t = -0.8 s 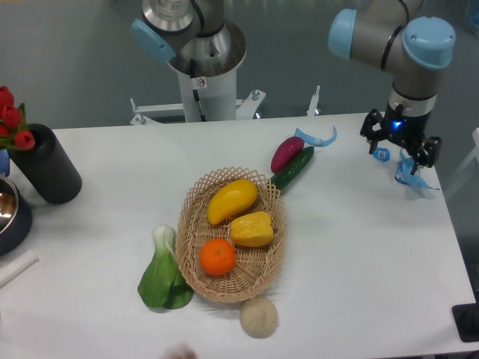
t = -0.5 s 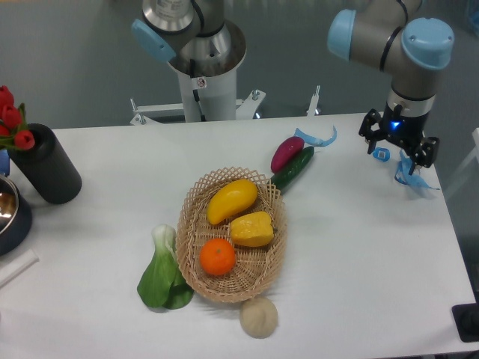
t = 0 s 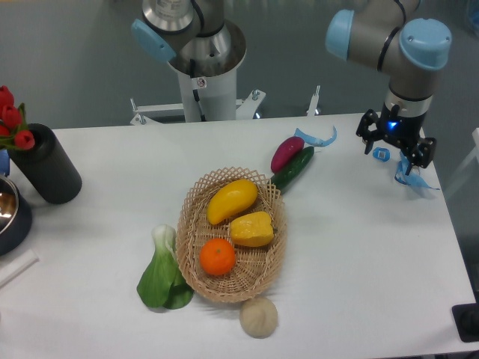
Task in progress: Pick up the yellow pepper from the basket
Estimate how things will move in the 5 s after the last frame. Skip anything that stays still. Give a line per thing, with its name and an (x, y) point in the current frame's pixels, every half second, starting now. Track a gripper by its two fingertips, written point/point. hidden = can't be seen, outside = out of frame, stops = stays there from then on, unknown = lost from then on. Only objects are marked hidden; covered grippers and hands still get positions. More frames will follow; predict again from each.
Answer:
yellow bell pepper: (251, 230) (251, 230) (251, 230) (251, 230) (251, 230) (251, 230) (251, 230) (252, 231) (252, 235) (252, 234) (282, 223)
gripper: (406, 171)/(369, 152) (391, 165)/(354, 146) (353, 184)/(314, 169) (308, 210)/(273, 188) (296, 218)/(269, 191) (275, 234)/(252, 204) (271, 242)/(249, 211) (265, 243)/(244, 213) (260, 241)/(249, 227) (261, 237)/(249, 226) (295, 223)/(280, 214)

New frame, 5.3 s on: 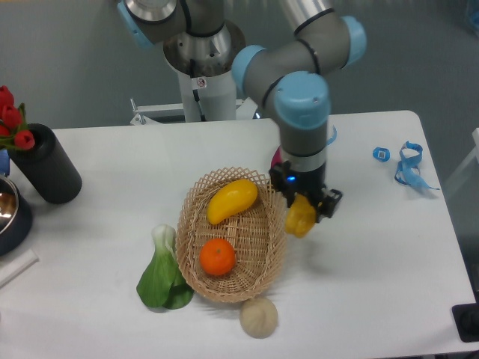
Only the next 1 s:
yellow bell pepper: (301, 215) (347, 202) (378, 206)
gripper: (313, 217)/(297, 208) (357, 204)/(337, 197) (391, 207)/(372, 202)

